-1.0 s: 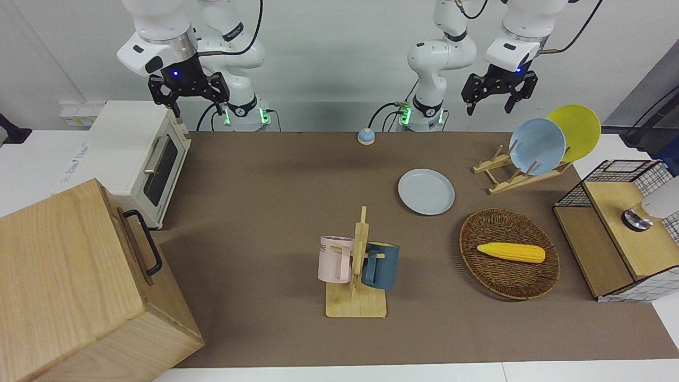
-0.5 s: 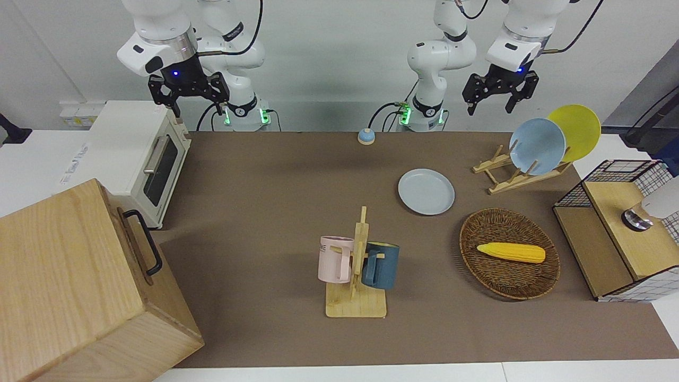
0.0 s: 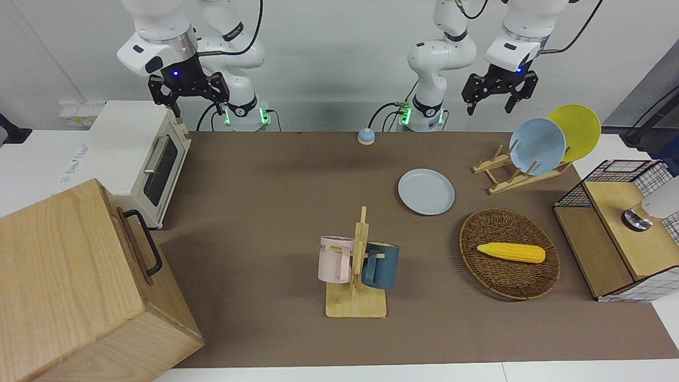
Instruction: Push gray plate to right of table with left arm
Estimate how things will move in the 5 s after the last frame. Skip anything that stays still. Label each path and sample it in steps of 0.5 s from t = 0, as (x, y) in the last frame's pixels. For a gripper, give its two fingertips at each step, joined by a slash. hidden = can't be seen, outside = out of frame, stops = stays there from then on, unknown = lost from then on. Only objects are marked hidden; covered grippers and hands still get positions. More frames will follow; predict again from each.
gray plate: (426, 192) (426, 192) (426, 192) (426, 192) (426, 192) (426, 192) (426, 192) (426, 192) (424, 192) (408, 191) (392, 190)
right gripper: (470, 115)/(508, 112) (470, 115)/(508, 112) (472, 115)/(509, 112) (471, 116)/(507, 112) (474, 120)/(509, 117) (453, 162)/(482, 159) (446, 174)/(472, 172) (442, 184)/(461, 182) (441, 188)/(454, 187) (427, 186)/(436, 185) (413, 184)/(418, 184)

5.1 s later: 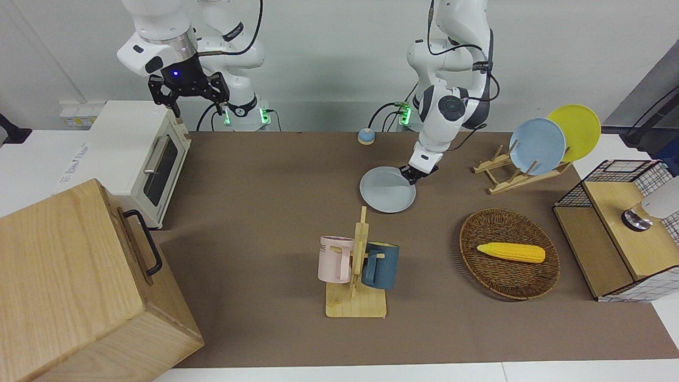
gray plate: (387, 190) (365, 184) (341, 183) (312, 183) (303, 182) stops
right gripper: (410, 184)/(414, 184) (388, 178)/(392, 178) (365, 175)/(368, 175) (335, 175)/(339, 175) (325, 173)/(330, 173) (319, 175)/(333, 173) (316, 174)/(341, 172) (358, 168)/(388, 168) (414, 153)/(446, 154) (449, 125)/(484, 125) (463, 109)/(499, 110)

